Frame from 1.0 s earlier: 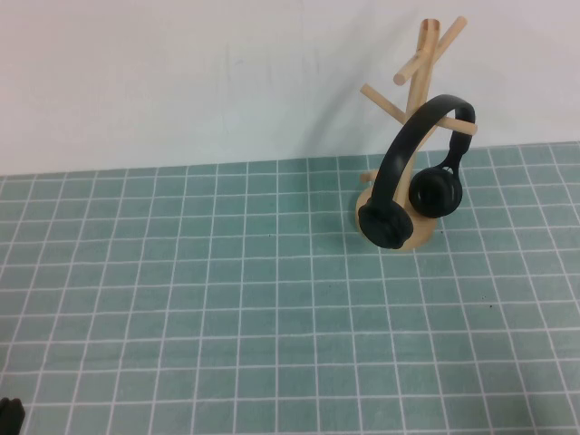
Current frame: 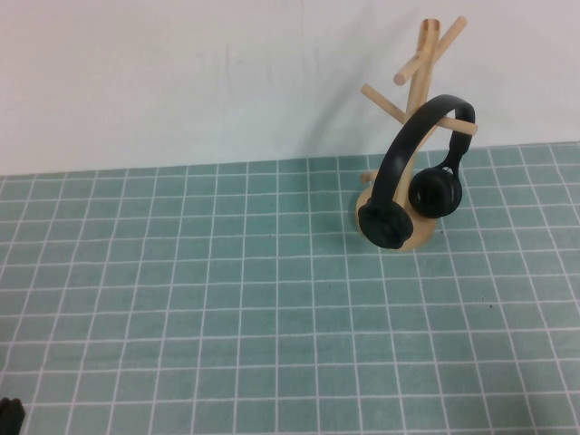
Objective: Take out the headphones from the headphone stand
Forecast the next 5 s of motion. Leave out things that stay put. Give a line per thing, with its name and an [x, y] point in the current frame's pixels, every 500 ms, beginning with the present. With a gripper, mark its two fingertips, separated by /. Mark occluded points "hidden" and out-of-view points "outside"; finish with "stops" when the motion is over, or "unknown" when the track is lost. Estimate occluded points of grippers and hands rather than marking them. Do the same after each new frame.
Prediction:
black headphones: [417, 172] [417, 172] [417, 172] [417, 172] [417, 172] [417, 172] [417, 172] [417, 172] [417, 172] [448, 173] [497, 211]
right gripper: outside outside outside outside outside [435, 166]/[446, 154] [432, 149]/[444, 140] [390, 157]/[414, 133] [373, 159]/[389, 130] [386, 148]/[394, 125] [411, 177]/[424, 165]

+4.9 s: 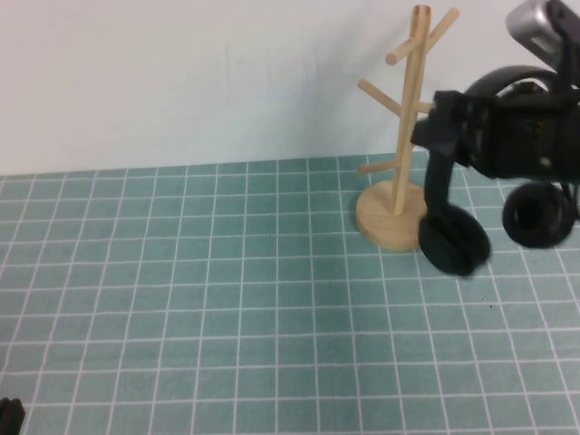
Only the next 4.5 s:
black headphones: [495, 174] [506, 358] [372, 343] [357, 348] [351, 351] stops
right gripper: [413, 139]/[425, 124] [401, 330]/[420, 328] [274, 336]/[292, 332] [261, 347]/[292, 343] [296, 342]/[332, 338] [362, 328]/[399, 323] outside outside outside outside

